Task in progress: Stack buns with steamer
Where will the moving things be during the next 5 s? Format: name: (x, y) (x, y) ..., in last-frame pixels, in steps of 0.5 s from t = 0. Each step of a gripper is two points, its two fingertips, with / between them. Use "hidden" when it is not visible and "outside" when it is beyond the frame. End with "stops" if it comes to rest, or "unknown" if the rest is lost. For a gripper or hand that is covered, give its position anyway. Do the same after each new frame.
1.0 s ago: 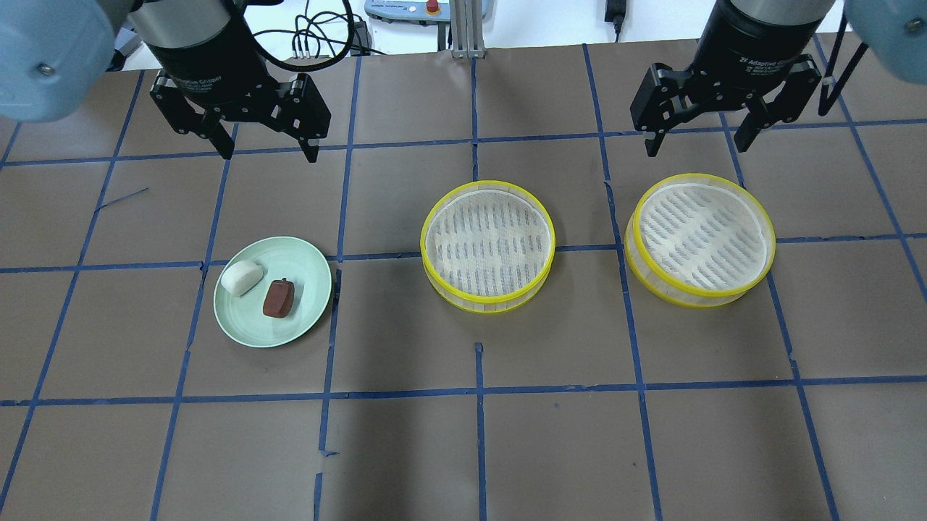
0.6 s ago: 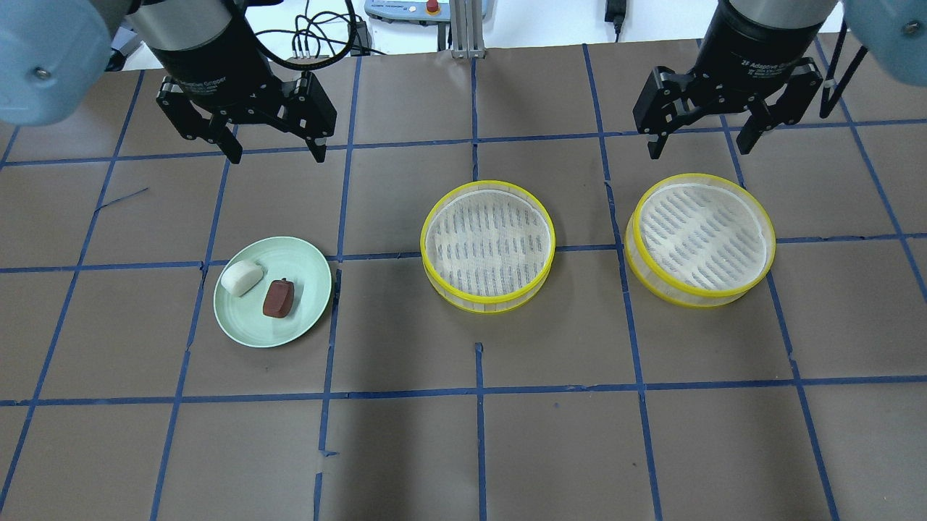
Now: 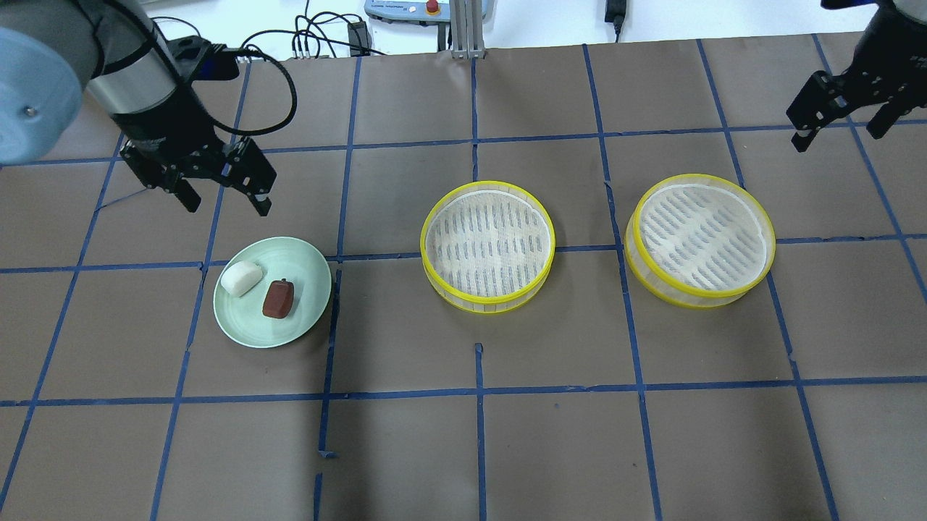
white bun: (242, 276) (242, 276) (242, 277) (239, 279) (245, 274) (264, 234) (341, 227) (437, 229) (508, 216) hidden hidden
yellow-rimmed steamer basket: (700, 240) (700, 240) (700, 240) (700, 240) (712, 233) (721, 211) (718, 199) (687, 184) (649, 178) (577, 182) (519, 202)
robot's left gripper: (203, 205)/(269, 208) (192, 251)/(238, 271) (209, 266)/(244, 294) (225, 273)/(254, 299) (235, 278)/(244, 286) (253, 239)/(261, 243) (373, 228)/(385, 227) (452, 234)/(473, 227) (433, 233)/(485, 217) (340, 245)/(392, 243) (268, 277)/(316, 288)
robot's right gripper: (794, 145)/(865, 133) (768, 193)/(824, 188) (747, 233)/(799, 230) (755, 243)/(778, 242) (774, 225)/(778, 224) (787, 203)/(792, 202) (781, 190)/(786, 189) (750, 180)/(756, 180) (728, 180)/(734, 180) (651, 190)/(657, 191) (591, 210)/(597, 210)

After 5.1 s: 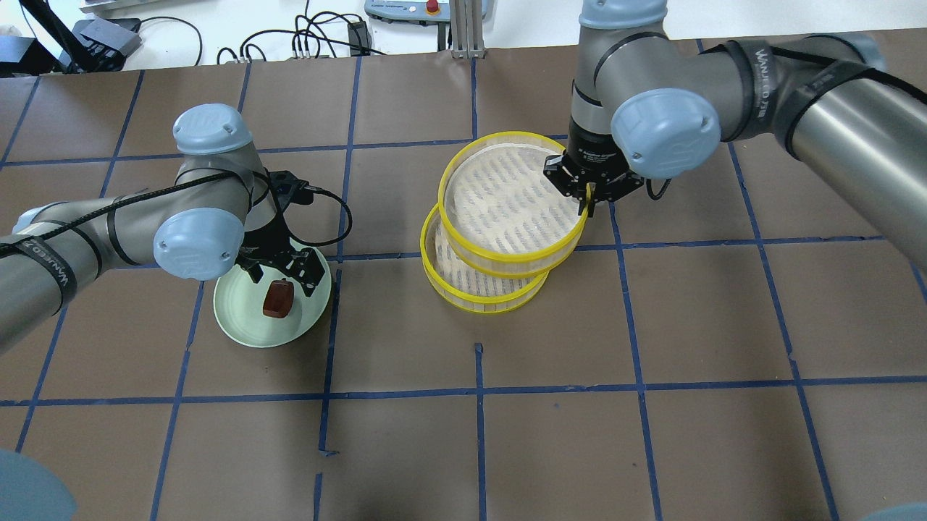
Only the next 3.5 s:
brown bun: (278, 298) (278, 298) (278, 282) (308, 241) (382, 210) (471, 200) (483, 200) (488, 197)
yellow-rimmed steamer basket: (511, 204) (489, 213) (487, 217) (487, 221) (488, 225) stops
robot's left gripper: (264, 280)/(312, 292) (263, 297)/(306, 309) (275, 284)/(288, 287) (315, 228)/(329, 226) (401, 203)/(415, 195) (452, 204)/(478, 182) (420, 190)/(468, 152) (296, 166)/(366, 144)
robot's right gripper: (585, 211)/(590, 212) (555, 221)/(560, 222) (553, 224)/(558, 225) (556, 229)/(561, 230) (550, 234)/(565, 236) (558, 204)/(603, 209) (635, 161)/(690, 163) (641, 163)/(709, 162)

